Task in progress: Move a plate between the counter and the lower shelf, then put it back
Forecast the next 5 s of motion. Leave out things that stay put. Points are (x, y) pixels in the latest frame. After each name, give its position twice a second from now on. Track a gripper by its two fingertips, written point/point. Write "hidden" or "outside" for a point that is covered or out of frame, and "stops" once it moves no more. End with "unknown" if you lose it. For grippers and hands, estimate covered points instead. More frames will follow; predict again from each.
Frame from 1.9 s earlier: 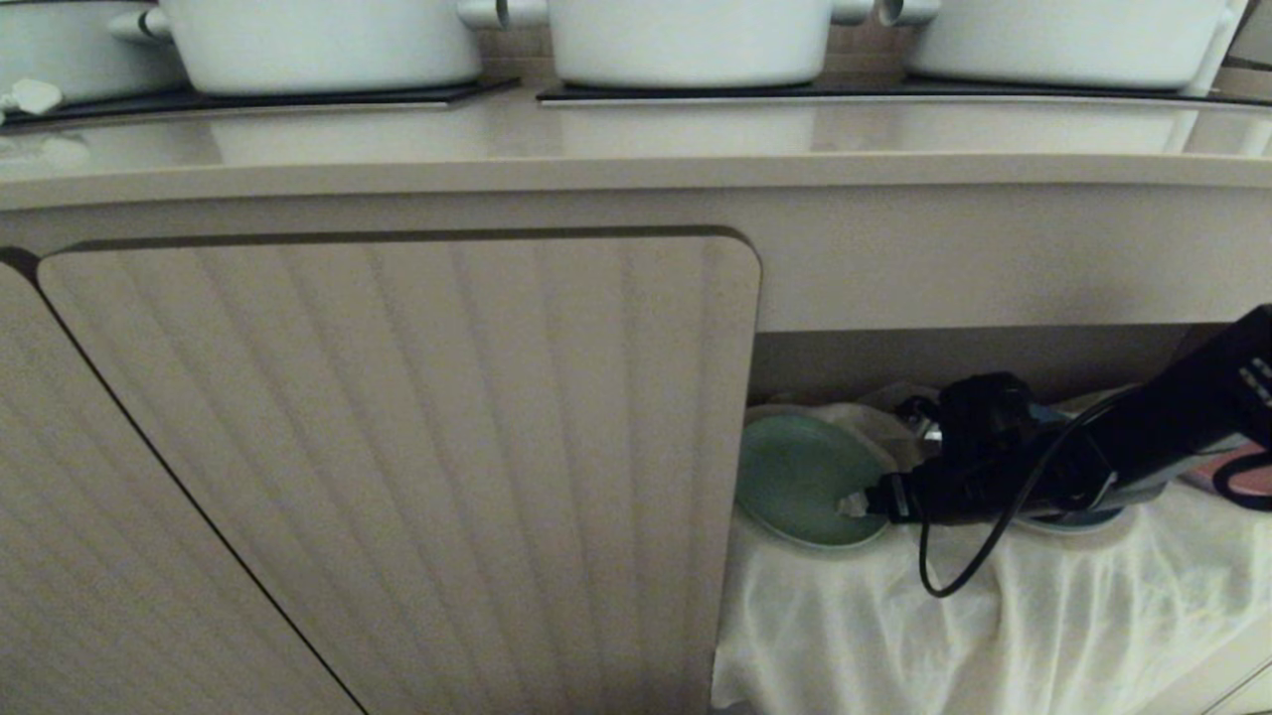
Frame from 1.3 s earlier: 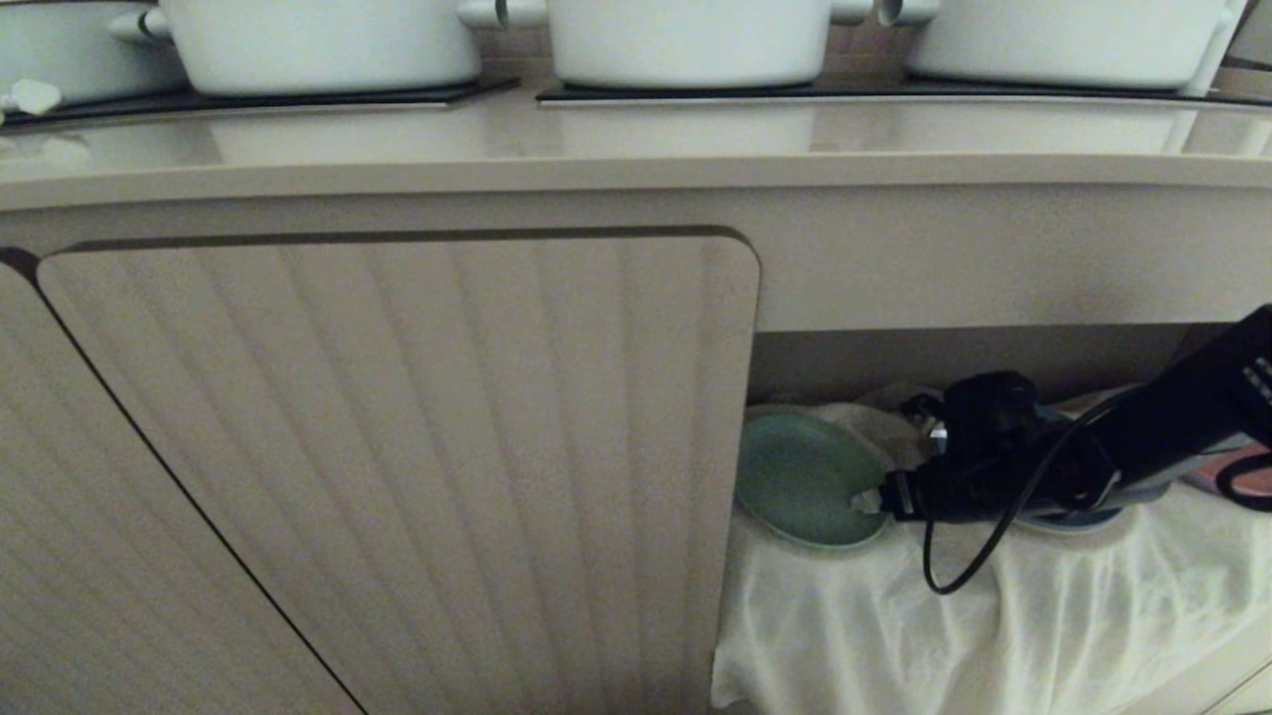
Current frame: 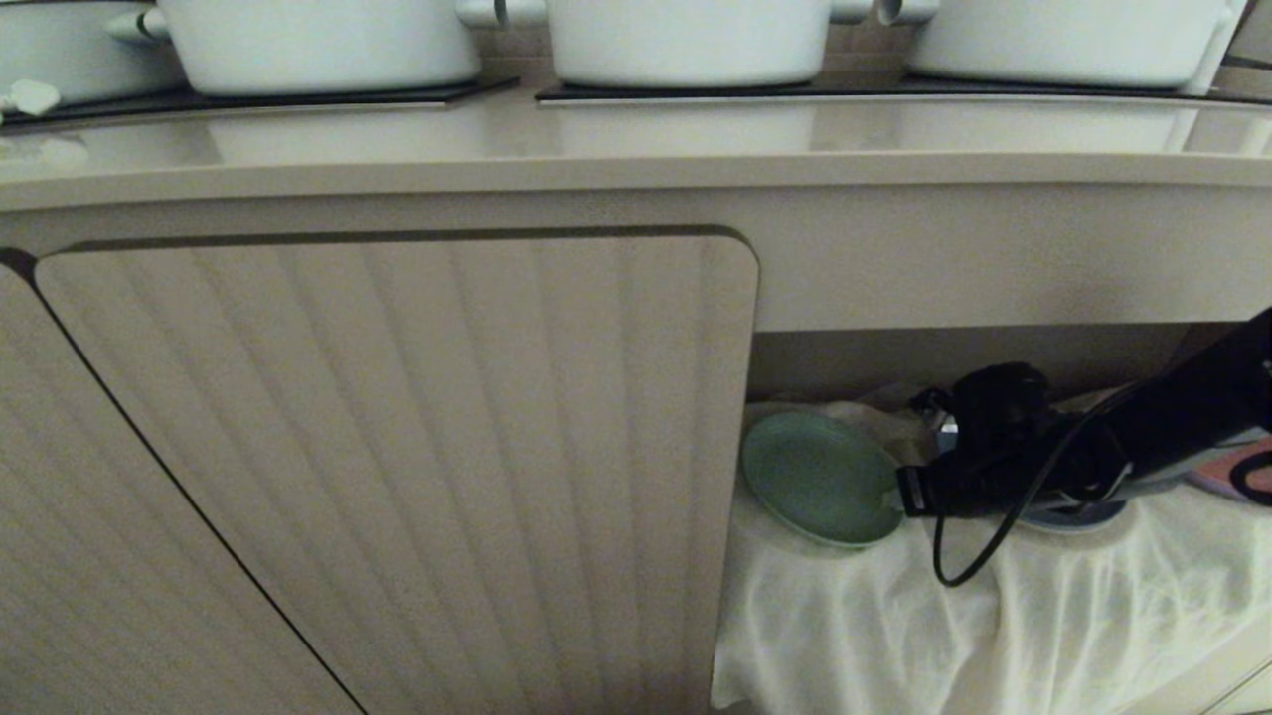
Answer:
robot's right gripper: (872, 506)/(885, 506) (874, 485)/(878, 485) (874, 488)/(878, 487) (876, 488)/(880, 488) (877, 487)/(881, 487) (878, 488)/(882, 488) (878, 488)/(885, 488) (860, 488)/(905, 488) (861, 491)/(920, 491) (855, 507)/(922, 506) (843, 521)/(912, 517)

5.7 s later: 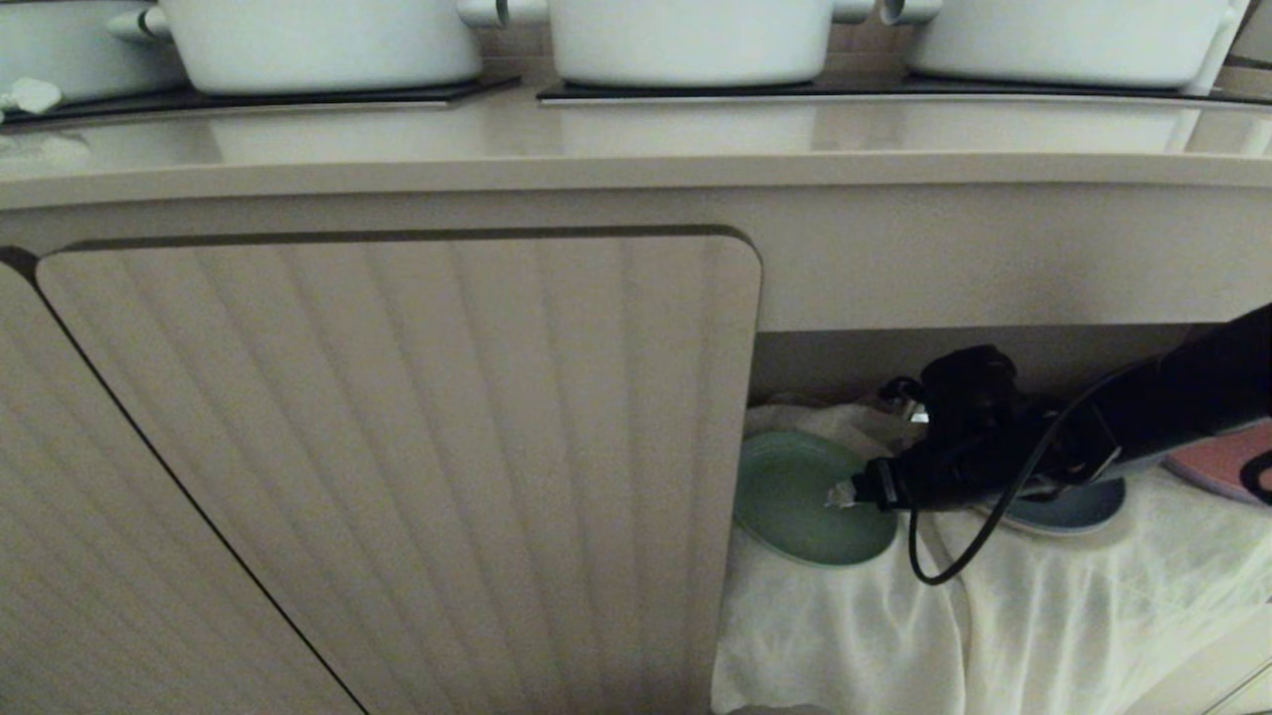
robot's right gripper: (829, 502)/(898, 501) (827, 504)/(895, 503) (824, 497)/(892, 496) (828, 496)/(896, 495) (825, 495)/(893, 494) (824, 492)/(892, 491) (830, 492)/(899, 491) (833, 487)/(903, 486) (826, 478)/(894, 477) (814, 473)/(881, 471) (808, 471)/(874, 469)

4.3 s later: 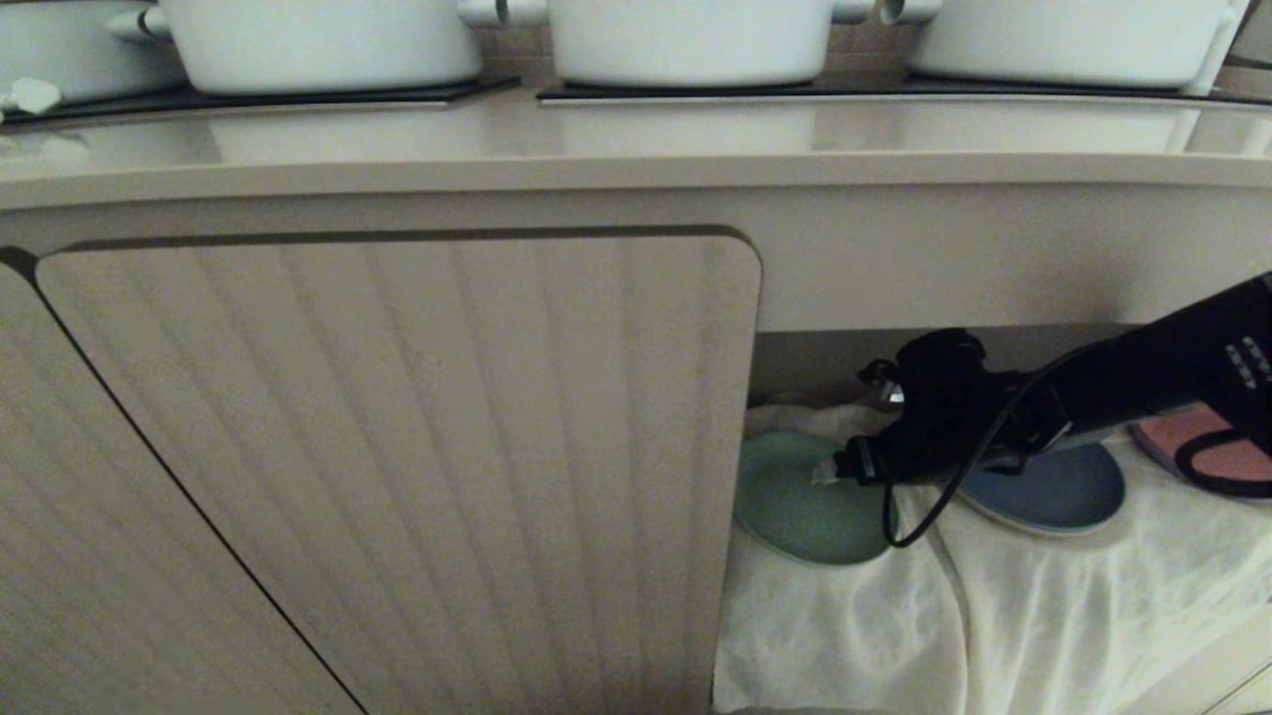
green plate: (815, 498) (815, 498) (815, 498) (815, 498) (812, 498) (797, 492) (788, 486) (793, 492) (801, 500) (809, 511) (819, 533)
robot's right gripper: (817, 477)/(884, 476) (810, 472)/(876, 470) (807, 469)/(873, 467) (809, 471)/(875, 469) (816, 471)/(871, 469) (846, 469)/(848, 469) (846, 470)/(848, 469) (857, 484)/(859, 484) (867, 490)/(870, 490) (875, 492)/(878, 492) (889, 510)/(892, 510)

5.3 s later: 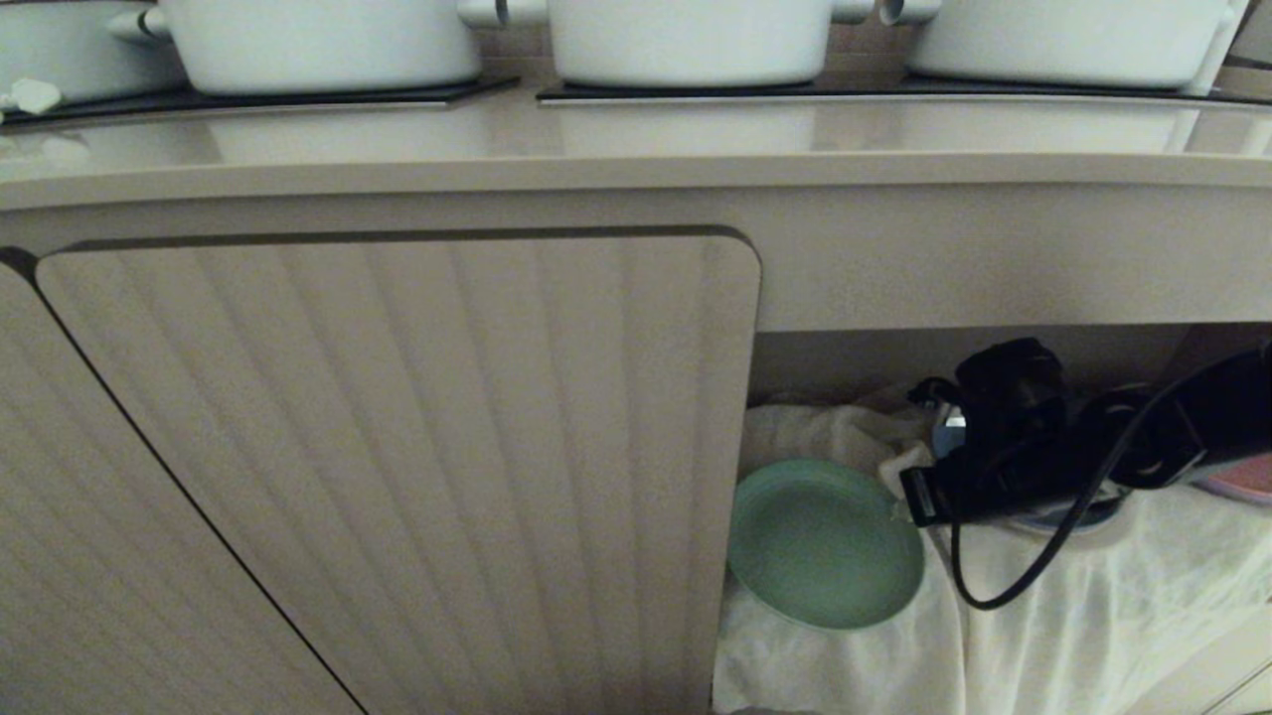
green plate: (825, 544) (838, 561) (853, 580) (869, 600) (884, 612) (904, 627) (927, 652) (954, 680) (976, 705) (986, 709) (992, 713)
robot's right gripper: (897, 515)/(900, 515) (913, 527)/(917, 527) (930, 542)/(934, 542) (951, 558)/(954, 558) (969, 570)/(973, 569) (994, 583)/(998, 583) (1025, 616)/(1029, 616) (1058, 647)/(1062, 648) (1088, 684)/(1092, 684) (1105, 699)/(1109, 699) outside

